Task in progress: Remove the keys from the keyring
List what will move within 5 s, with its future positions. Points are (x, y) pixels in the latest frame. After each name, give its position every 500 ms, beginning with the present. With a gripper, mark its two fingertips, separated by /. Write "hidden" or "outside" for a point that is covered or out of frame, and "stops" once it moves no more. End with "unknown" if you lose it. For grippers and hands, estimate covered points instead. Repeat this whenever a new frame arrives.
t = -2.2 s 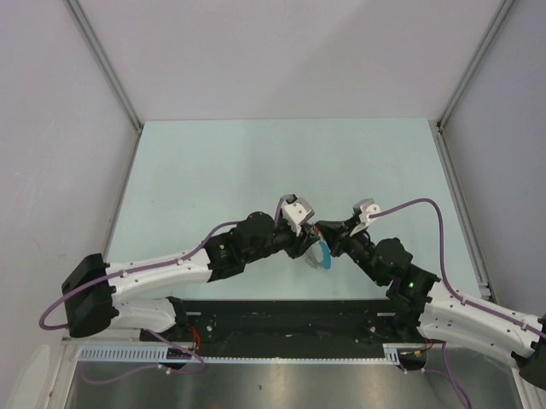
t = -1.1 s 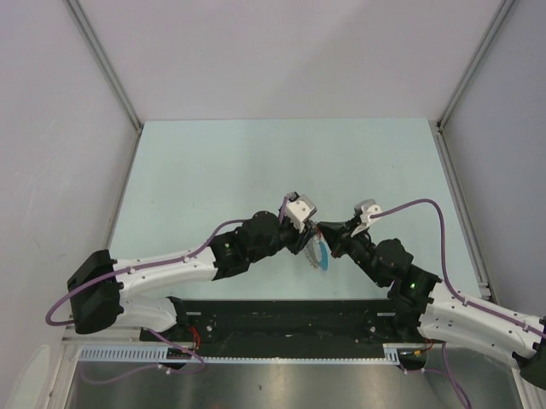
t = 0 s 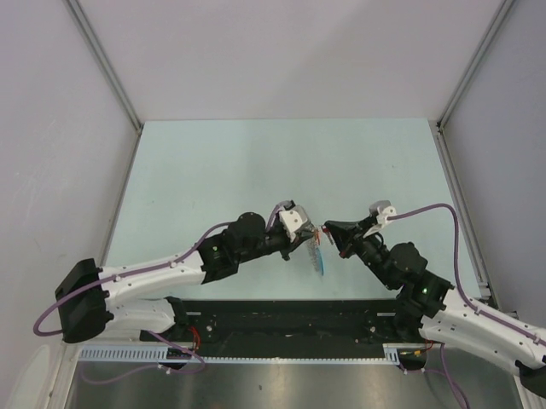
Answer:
large metal keyring with blue handle: (315, 249) (309, 246) (306, 254) (301, 273) (295, 281) (294, 281) (291, 288) (288, 287) (286, 276) (289, 263) (297, 257)
key with red tag: (322, 233) (317, 239) (309, 243) (308, 258) (305, 269) (301, 272) (300, 274) (302, 271) (304, 260) (308, 246) (312, 241)
robot's left gripper: (313, 233)/(313, 233) (307, 232)/(307, 232) (304, 235)/(304, 235) (303, 253)/(303, 253) (299, 264)/(299, 264) (297, 267)/(297, 267) (296, 267)/(296, 267) (297, 264)/(297, 264) (302, 255)/(302, 255) (308, 237)/(308, 237) (305, 234)/(305, 234)
robot's right gripper: (326, 222)/(326, 222) (317, 232)/(317, 232) (315, 238)/(316, 237) (314, 265)/(318, 249) (311, 275)/(312, 258) (301, 281)/(300, 265) (298, 279)/(297, 265) (296, 267)/(297, 264) (300, 257)/(300, 255) (304, 242)/(305, 241) (309, 238)/(309, 237)

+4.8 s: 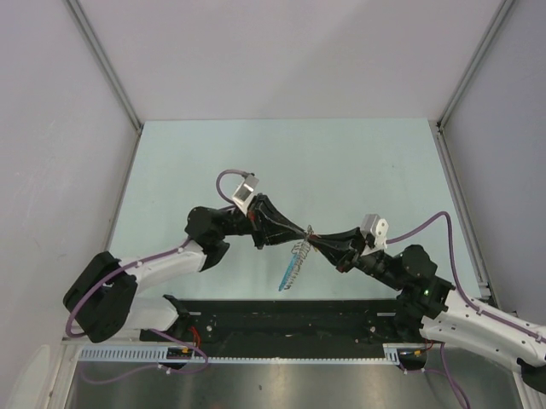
large metal keyring with blue handle: (296, 258) (298, 255) (299, 252) (302, 249) (301, 249) (293, 255) (292, 255) (290, 256) (310, 266) (306, 259) (312, 256)
robot's left gripper: (306, 234)/(306, 234) (305, 234)/(305, 234) (311, 235)/(311, 235) (312, 227)/(312, 227) (305, 222)/(305, 222) (303, 235)/(303, 235) (300, 231)/(300, 231) (294, 227)/(294, 227) (289, 220)/(290, 229) (297, 227)/(297, 238) (300, 232)/(302, 245)
robot's right gripper: (309, 237)/(309, 237) (309, 238)/(309, 237) (310, 242)/(311, 241) (311, 235)/(311, 234) (308, 233)/(308, 233) (297, 249)/(297, 248) (294, 251)/(295, 251) (296, 248)/(296, 248) (307, 247)/(307, 247) (311, 242)/(311, 242) (308, 237)/(308, 237)

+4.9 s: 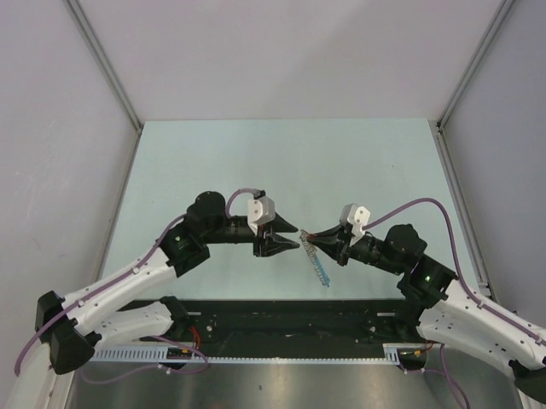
large metal keyring with blue handle: (315, 257) (302, 253) (297, 243) (309, 246) (308, 253) (303, 259) (301, 256) (297, 252) (295, 250) (296, 247) (293, 242)
robot's left gripper: (298, 232)/(300, 245) (302, 230)/(305, 241) (308, 239)/(308, 240) (306, 231)/(306, 231) (309, 231)/(309, 231) (308, 235)/(308, 235) (306, 231)/(306, 231) (302, 229)/(302, 229) (303, 226)/(303, 226) (301, 222)/(301, 222) (301, 220)/(301, 220)

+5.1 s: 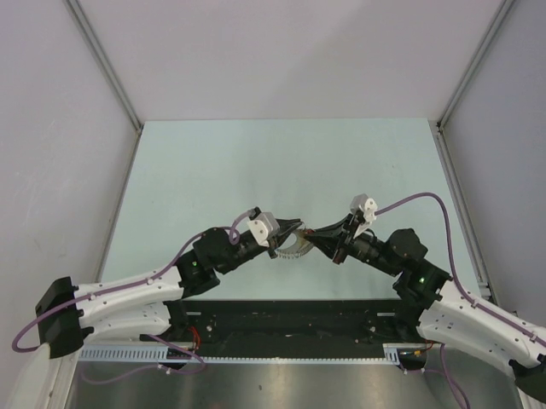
large metal keyring with blue handle: (292, 241) (299, 247) (321, 250) (311, 251) (314, 263) (306, 256) (308, 252) (308, 256) (303, 257) (296, 257) (295, 258)
key with red tag: (307, 236) (316, 231) (324, 232) (322, 237) (318, 245) (317, 247) (317, 248) (317, 247) (314, 249) (309, 250) (308, 250)
robot's left gripper: (300, 220)/(300, 220) (301, 222)/(301, 222) (300, 231)/(300, 231) (300, 232)/(302, 241) (313, 237)/(315, 250) (313, 238)/(314, 242) (311, 239)/(311, 239) (310, 238)/(310, 238) (307, 236)/(307, 236) (301, 239)/(301, 239) (301, 237)/(301, 237)
robot's right gripper: (305, 234)/(305, 234) (311, 230)/(311, 230) (318, 231)/(319, 231) (318, 236)/(318, 235) (315, 242)/(315, 242) (313, 244)/(313, 244) (318, 246)/(318, 245) (316, 247)/(316, 247) (312, 248)/(312, 247) (307, 252)/(307, 251) (305, 251)/(306, 250)

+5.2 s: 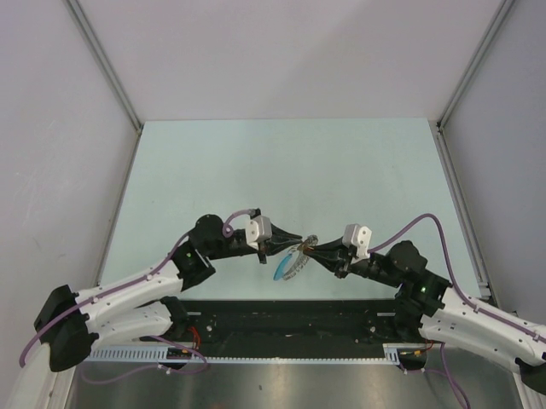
large metal keyring with blue handle: (295, 258) (299, 257) (300, 260) (304, 270) (302, 273) (299, 272) (299, 272) (298, 269) (299, 260) (299, 255) (300, 255)
key with red tag: (307, 250) (306, 248) (303, 251) (307, 255) (307, 258) (306, 260) (305, 263) (305, 263) (306, 253) (305, 249) (302, 246)
robot's left gripper: (302, 238)/(302, 238) (304, 242)/(304, 242) (304, 244)/(304, 244) (306, 251)/(306, 251) (302, 246)/(302, 246) (299, 254)/(299, 254) (299, 254)/(299, 254) (300, 253)/(300, 253) (286, 223)/(291, 236) (295, 231)/(298, 237) (297, 235)/(297, 235)
robot's right gripper: (304, 250)/(304, 250) (302, 247)/(302, 246) (299, 249)/(300, 247) (301, 275)/(303, 255) (298, 259)/(301, 236) (309, 242)/(311, 232) (307, 258)/(307, 247) (300, 255)/(300, 255) (303, 244)/(303, 244) (302, 238)/(302, 238) (302, 237)/(302, 237)

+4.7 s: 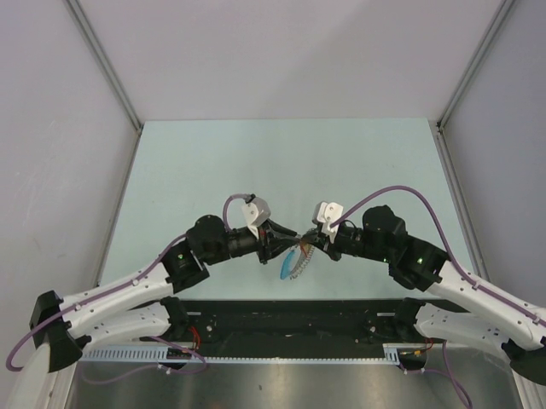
large metal keyring with blue handle: (299, 255) (301, 255) (298, 254) (301, 251) (292, 278) (288, 291) stops
key with red tag: (305, 248) (300, 244) (295, 244) (294, 246) (308, 260) (314, 267) stops
robot's left gripper: (298, 235)/(300, 239) (296, 233)/(296, 233) (297, 237)/(297, 237) (299, 231)/(299, 231) (298, 239)/(298, 239) (280, 215)/(286, 223) (254, 215)/(271, 222) (245, 221)/(263, 227) (245, 221)/(262, 227) (239, 218)/(257, 224) (236, 220)/(254, 225)
robot's right gripper: (302, 237)/(302, 237) (306, 234)/(306, 234) (302, 234)/(302, 234) (303, 230)/(303, 230) (307, 236)/(309, 229) (312, 236)/(318, 230) (309, 269)/(315, 265) (310, 286)/(320, 284) (307, 298)/(316, 300) (300, 298)/(310, 300) (293, 302)/(298, 303)

